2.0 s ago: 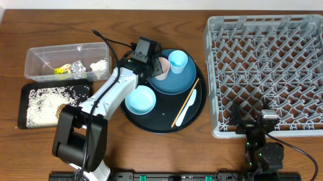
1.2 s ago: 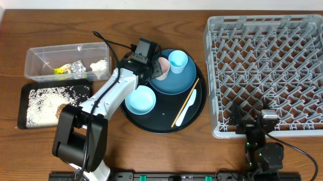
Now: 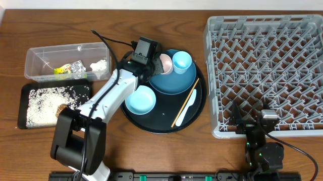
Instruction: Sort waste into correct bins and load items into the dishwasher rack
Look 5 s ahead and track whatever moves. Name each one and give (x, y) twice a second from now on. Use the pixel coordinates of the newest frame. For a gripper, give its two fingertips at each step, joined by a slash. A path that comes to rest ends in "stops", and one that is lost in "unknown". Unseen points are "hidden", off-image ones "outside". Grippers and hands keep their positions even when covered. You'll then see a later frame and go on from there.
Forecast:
pink cup: (165, 64) (154, 69) (147, 76) (162, 84) (187, 93) (181, 87) (181, 87) (183, 80) (185, 74) stops
robot's left gripper: (153, 66)/(154, 66) (139, 71)/(140, 71) (131, 75)/(131, 74) (154, 81)/(154, 81) (178, 89)/(178, 89) (172, 83)/(173, 83) (173, 83)/(173, 84) (174, 78)/(174, 78) (177, 66)/(177, 67) stops
robot's right gripper: (235, 102)/(262, 103) (235, 102)/(262, 103) (235, 102)/(262, 103) (235, 102)/(262, 103) (235, 102)/(262, 103) (218, 109)/(239, 103) (207, 113)/(222, 103) (202, 107)/(213, 90) (198, 117)/(201, 90) (201, 97)/(203, 79) (205, 96)/(206, 76)

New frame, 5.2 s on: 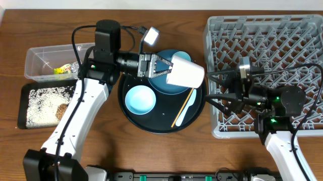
pink cup: (185, 72) (185, 72) (185, 72) (185, 72) (185, 72) (188, 68) (196, 60) (203, 51) (213, 47) (229, 61) (232, 78)
robot's left gripper: (177, 67)/(177, 67) (177, 68)/(177, 68) (177, 68)/(177, 68) (177, 68)/(177, 68) (177, 68)/(177, 68) (177, 68)/(177, 68) (175, 67)/(175, 67) (153, 53)/(153, 53) (150, 65)/(150, 65) (142, 73)/(143, 73) (135, 74)/(143, 71)
robot's right gripper: (205, 96)/(205, 77) (202, 90)/(204, 72) (198, 89)/(200, 71) (194, 88)/(196, 70) (190, 88)/(192, 70) (189, 84)/(191, 72) (191, 82)/(192, 71) (200, 71)/(201, 64) (222, 49)/(224, 49) (233, 66)/(243, 68) (232, 79)/(245, 80)

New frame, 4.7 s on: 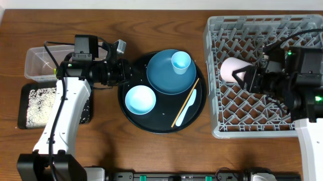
pink cup: (236, 70) (230, 82) (231, 93) (232, 99) (231, 104) (229, 106) stops
robot's left gripper: (139, 73)/(141, 72) (134, 75)/(144, 71) (134, 75)/(144, 71) (133, 75)/(144, 71) (133, 75)/(144, 71) (133, 76)/(144, 71) (132, 76)/(145, 70) (146, 69)/(154, 67) (162, 63)/(172, 61) (167, 64)/(176, 61) (171, 65)/(172, 64)
robot's right gripper: (236, 74)/(248, 76) (230, 84)/(243, 85) (233, 98)/(247, 99) (233, 96)/(247, 97) (228, 101)/(241, 102) (226, 105)/(240, 106) (226, 91)/(248, 93) (218, 92)/(241, 94) (220, 95)/(244, 97) stops

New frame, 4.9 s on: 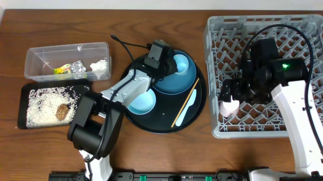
light blue cup: (180, 64) (173, 58) (163, 58) (171, 68) (180, 72) (179, 73) (184, 68) (220, 71) (277, 89) (306, 106) (303, 108)
robot's left gripper: (171, 65)/(172, 64) (163, 59)/(164, 59) (154, 60)/(155, 59) (165, 67)/(165, 67) (174, 69)/(174, 69) (174, 69)/(174, 69) (162, 58)/(163, 59) (143, 67)/(145, 66) (139, 81)/(141, 79) (147, 92)/(150, 92) (152, 99)/(155, 99)
robot's right gripper: (221, 97)/(246, 99) (221, 97)/(245, 99) (201, 86)/(213, 82) (192, 81)/(197, 71) (189, 83)/(190, 70) (184, 83)/(185, 73) (186, 78)/(190, 71) (222, 75)/(233, 77) (277, 90)/(291, 98) (306, 106)/(320, 117) (301, 106)/(313, 117)

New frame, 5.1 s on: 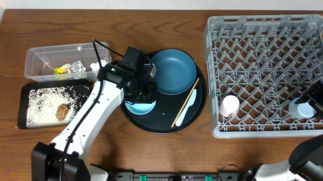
light blue cup: (302, 108) (298, 109) (293, 108) (294, 109) (289, 109) stops
robot's left gripper: (152, 99)/(155, 99) (151, 99)/(154, 99) (150, 99)/(154, 99) (149, 100)/(152, 100) (149, 100)/(152, 100) (149, 100)/(152, 100) (149, 100)/(152, 100) (149, 100)/(152, 100) (149, 101)/(152, 101) (148, 98)/(152, 98) (134, 85)/(158, 84)
robot's right gripper: (300, 104)/(312, 115) (295, 106)/(306, 116) (290, 104)/(301, 114) (292, 106)/(303, 116) (287, 107)/(297, 117) (284, 106)/(298, 120) (296, 96)/(312, 111) (301, 106)/(301, 106) (289, 109)/(290, 110) (293, 89)/(302, 98) (285, 80)/(304, 100)

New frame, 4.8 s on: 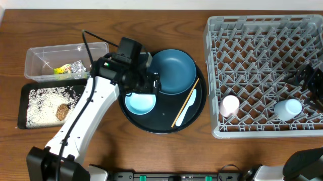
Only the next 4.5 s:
robot's left gripper: (139, 87)/(160, 87) (133, 85)/(153, 84) (118, 90)/(138, 88) (111, 92)/(130, 87) (57, 104)/(78, 86) (27, 125)/(43, 102) stops
robot's right gripper: (285, 80)/(305, 100) (285, 80)/(304, 100) (285, 80)/(304, 100) (285, 80)/(304, 99) (285, 80)/(304, 99) (285, 80)/(304, 99) (290, 69)/(306, 90) (247, 65)/(262, 75) (168, 74)/(186, 70) (146, 102)/(160, 97)

